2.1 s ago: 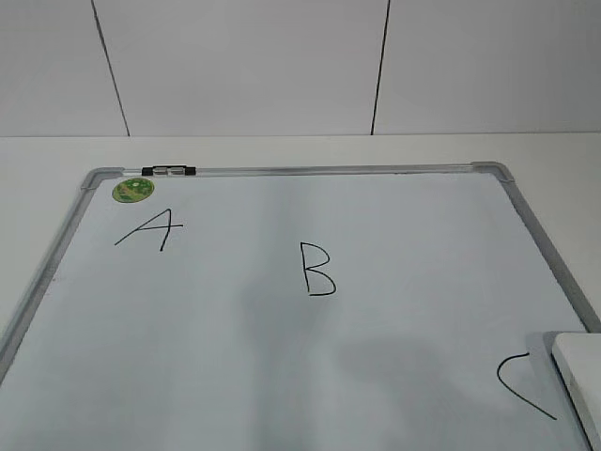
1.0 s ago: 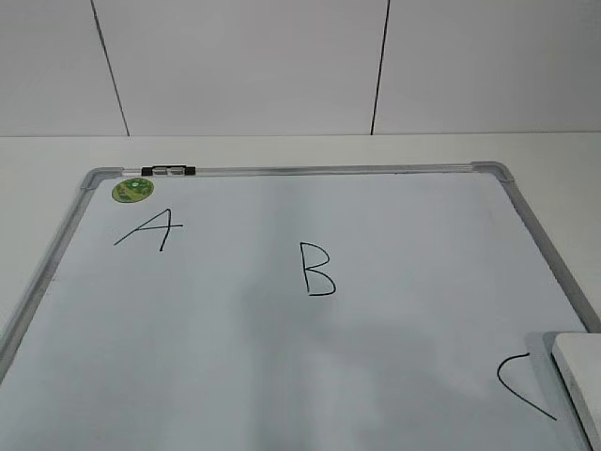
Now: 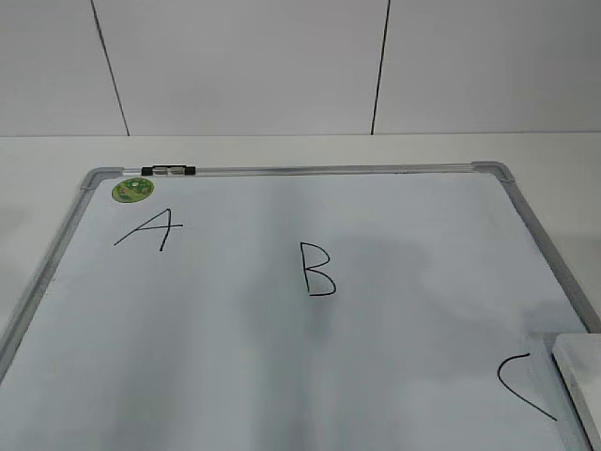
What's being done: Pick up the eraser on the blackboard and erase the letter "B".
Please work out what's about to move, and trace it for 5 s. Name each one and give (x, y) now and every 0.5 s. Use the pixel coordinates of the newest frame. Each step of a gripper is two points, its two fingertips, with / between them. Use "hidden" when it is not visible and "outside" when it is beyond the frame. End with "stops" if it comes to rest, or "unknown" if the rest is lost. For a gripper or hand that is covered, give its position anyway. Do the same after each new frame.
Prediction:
robot's left gripper: outside outside outside/(5, 238) (24, 269)/(46, 268) (31, 279)/(52, 278) (43, 278)/(45, 278) stops
robot's right gripper: outside outside outside outside outside outside outside outside (587, 405)/outside (579, 414)/outside (581, 416)/outside

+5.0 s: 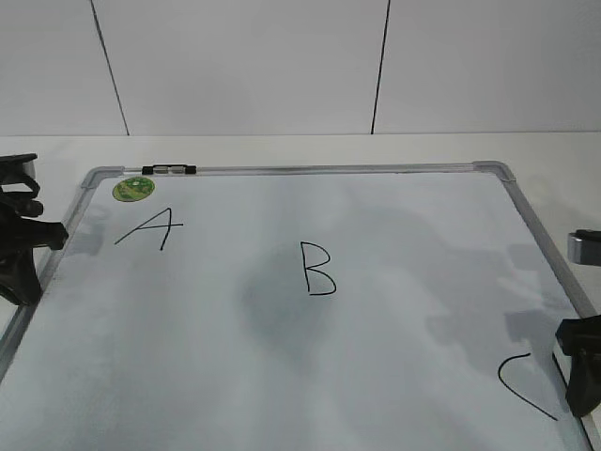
white board eraser: (597, 393) (599, 395) (594, 364) (583, 323) (471, 220) (358, 247) (356, 256) (354, 256) (314, 277) (323, 271) (353, 254)
robot's right gripper: (582, 416)/outside (587, 420)/outside (586, 405)/outside (564, 323)/outside (440, 218)/(492, 218) (326, 244)/(368, 235) (328, 255)/(368, 243) (324, 261)/(365, 251) (280, 288)/(320, 269) (270, 295)/(311, 274) (321, 259)/(362, 250)

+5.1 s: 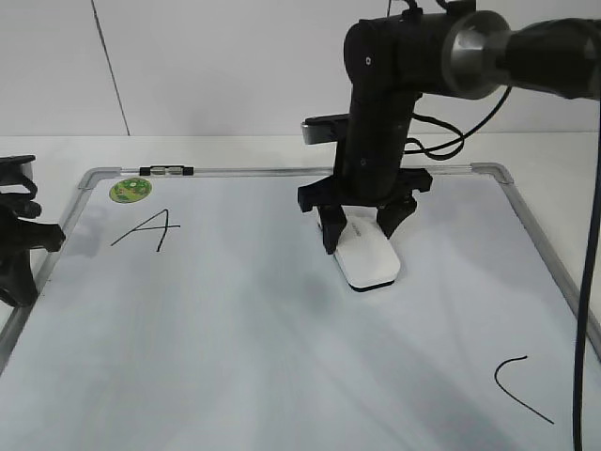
white board eraser: (360, 250) (359, 250) (351, 251) (342, 251) (353, 247) (395, 237) (446, 231) (532, 249) (551, 253) (551, 255) (539, 262)
robot's right gripper: (339, 252)/(381, 242) (334, 254)/(375, 243) (250, 303)/(292, 280) (256, 293)/(298, 272) (335, 241)/(375, 234) (342, 216)/(385, 209) (416, 221)/(462, 214) (505, 249)/(555, 250) (520, 247)/(569, 248) (522, 249)/(570, 247) (511, 261)/(558, 261)

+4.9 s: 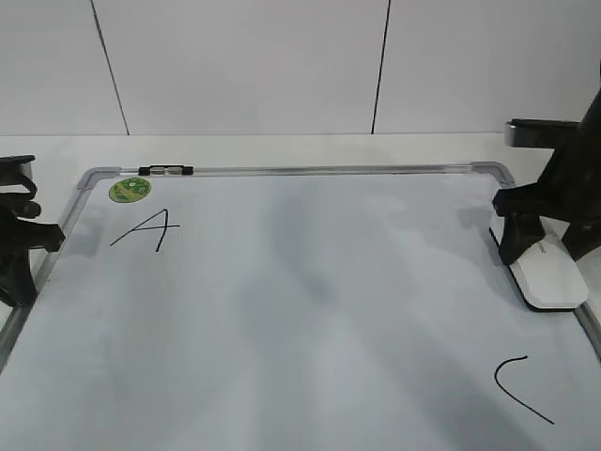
robot's left gripper: (41, 280)/(43, 280) (41, 280)/(43, 280) (41, 280)/(43, 280) (41, 280)/(43, 280) (41, 280)/(43, 280) (40, 280)/(44, 280) (29, 281)/(54, 280) (11, 260)/(38, 260) outside outside outside
robot's right gripper: (511, 261)/(558, 261) (511, 262)/(558, 262) (511, 262)/(558, 262) (504, 263)/(558, 264) (515, 225)/(568, 225) (528, 195)/(583, 194) (573, 125)/outside outside outside outside outside

